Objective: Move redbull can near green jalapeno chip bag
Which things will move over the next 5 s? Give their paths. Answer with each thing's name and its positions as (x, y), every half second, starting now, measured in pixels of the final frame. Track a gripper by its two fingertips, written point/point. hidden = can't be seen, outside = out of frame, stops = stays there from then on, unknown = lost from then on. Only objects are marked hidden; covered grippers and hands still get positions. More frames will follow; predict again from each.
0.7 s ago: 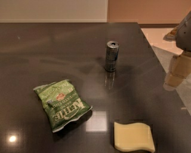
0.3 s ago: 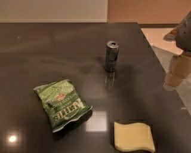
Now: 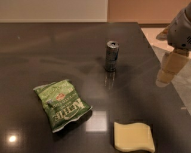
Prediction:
slim silver and blue Red Bull can: (112, 56) (112, 56) (112, 56) (112, 56) (112, 56) (112, 56) (112, 57) (111, 57) (106, 59) (98, 65) (90, 74)
robot gripper with beige fingers: (161, 85)/(158, 38) (145, 78)/(144, 36) (134, 72)/(136, 35) (126, 68)/(130, 35) (118, 63)/(124, 34) (113, 63)/(119, 35) (110, 61)/(115, 41) (108, 57)/(111, 46) (104, 59)/(105, 48) (97, 64)/(97, 52) (90, 73)/(90, 60)

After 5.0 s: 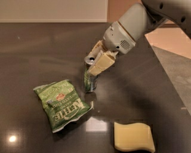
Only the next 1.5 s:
slim silver and blue Red Bull can: (90, 74) (90, 80) (89, 83) (88, 83)
robot gripper with beige fingers: (90, 73)/(90, 60) (89, 80)/(88, 66) (88, 84)/(86, 70) (88, 84)/(86, 68)

